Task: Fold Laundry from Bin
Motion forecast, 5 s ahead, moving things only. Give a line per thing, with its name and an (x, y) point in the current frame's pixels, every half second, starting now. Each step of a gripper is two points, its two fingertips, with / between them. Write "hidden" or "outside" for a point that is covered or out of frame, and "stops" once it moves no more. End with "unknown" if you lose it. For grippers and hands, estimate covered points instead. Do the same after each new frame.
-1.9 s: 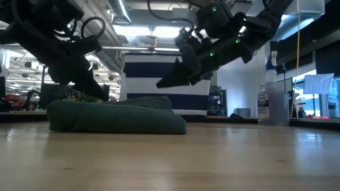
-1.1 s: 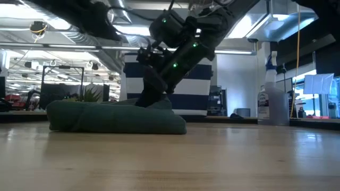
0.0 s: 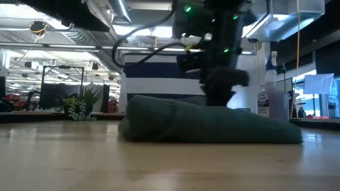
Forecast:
folded green garment: (206, 121) (250, 123) (252, 123) (252, 123) (254, 123) (276, 125) (299, 127) (303, 127) (306, 127) stops
robot's right gripper: (209, 118)/(209, 118) (255, 119)/(254, 119) (251, 85)/(251, 85) (192, 73)/(192, 73) (175, 97)/(175, 97) (224, 122)/(224, 122) (277, 125)/(277, 125) (316, 114)/(316, 114) (297, 73)/(297, 73) (314, 110)/(314, 110) outside

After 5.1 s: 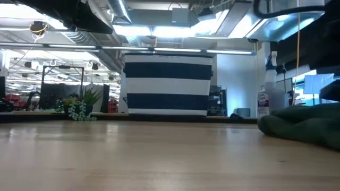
robot's left gripper: (112, 31)/(112, 31) (112, 31)/(112, 31) (112, 31)/(112, 31) (112, 31)/(112, 31) (112, 31)/(112, 31) (112, 31)/(112, 31) (112, 31)/(112, 31) (121, 16)/(121, 16) (133, 20)/(133, 20) (142, 45)/(145, 46) (149, 58)/(151, 60)
robot's right gripper: outside (330, 80)/(330, 80) (295, 117)/(295, 117) (302, 122)/(302, 122) (297, 94)/(297, 95) (313, 106)/(313, 106) (305, 126)/(305, 126) (251, 60)/(251, 60) (207, 60)/(208, 59) (201, 43)/(203, 43) (200, 52)/(202, 51)

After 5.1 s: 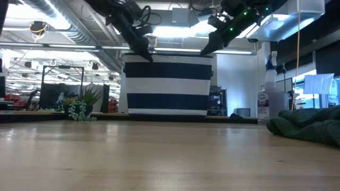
navy and white striped bin: (168, 85) (169, 85) (171, 83) (172, 82) (172, 83) (172, 86) (170, 87) (162, 86) (152, 85) stops
blue plaid shorts: hidden hidden (172, 57) (172, 59) (176, 55) (183, 47) (186, 35) (207, 52) (231, 75) (244, 91) (242, 95)
robot's left gripper: (149, 59)/(151, 61) (151, 63)/(151, 63) (151, 72)/(151, 72) (151, 75)/(151, 75) (153, 73)/(153, 73) (152, 72)/(152, 72) (151, 65)/(151, 65) (144, 64)/(144, 64) (144, 64)/(144, 64) (147, 46)/(150, 48) (160, 30)/(161, 31)
robot's right gripper: (200, 52)/(202, 51) (199, 41)/(201, 41) (190, 49)/(195, 47) (182, 65)/(187, 62) (183, 60)/(183, 60) (192, 5)/(192, 5) outside outside outside outside outside

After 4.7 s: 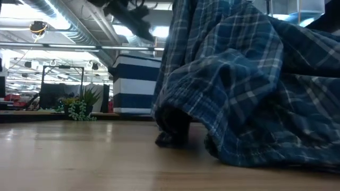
blue plaid shorts: (247, 91) (239, 98) (238, 102) (239, 121) (239, 121) (239, 121) (239, 121) (239, 121) (242, 121) (240, 117) (229, 114)
robot's left gripper: (151, 38)/(154, 39) (160, 34)/(159, 34) (153, 61)/(146, 62) (133, 54)/(117, 51) (124, 84)/(102, 87) (132, 112)/(109, 124) (142, 107)/(122, 121) (138, 111)/(115, 126) (156, 117)/(144, 128) (136, 65)/(136, 66) (84, 14)/(84, 14)
robot's right gripper: outside (196, 4)/(196, 4) (197, 13)/(198, 13) (196, 9)/(201, 9) outside outside outside outside outside outside outside

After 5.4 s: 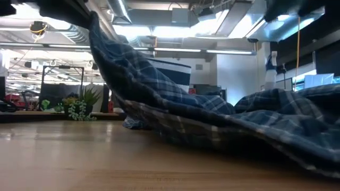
blue plaid shorts: (220, 111) (224, 112) (225, 112) (219, 106) (197, 90) (176, 74) (161, 63) (156, 61) (155, 62) stops
robot's left gripper: (95, 27)/(95, 27) (109, 39)/(109, 39) (111, 41)/(111, 41) (110, 41)/(110, 41) outside outside outside outside outside outside outside
robot's right gripper: (291, 5)/(262, 12) outside/(305, 47) outside/(308, 93) (276, 70)/(274, 69) (195, 5)/(195, 5) outside outside outside outside outside outside

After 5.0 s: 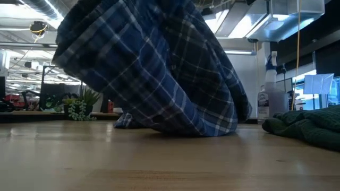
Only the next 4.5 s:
blue plaid shorts: (153, 63) (154, 67) (157, 71) (160, 75) (161, 77) (162, 77) (162, 77) (152, 73) (132, 82) (109, 97)
robot's left gripper: outside outside outside (119, 20)/(116, 8) (119, 24)/(119, 14) (124, 38)/(125, 29) (126, 36)/(129, 29) (124, 20)/(123, 20) (63, 2)/(62, 2) (10, 2)/(8, 2)
robot's right gripper: outside outside (142, 0)/(142, 0) (143, 2)/(143, 2) (144, 6)/(144, 6) (143, 5)/(143, 5) (144, 5)/(144, 5) (148, 13)/(148, 13) (164, 5)/(164, 7) (169, 22)/(169, 23)

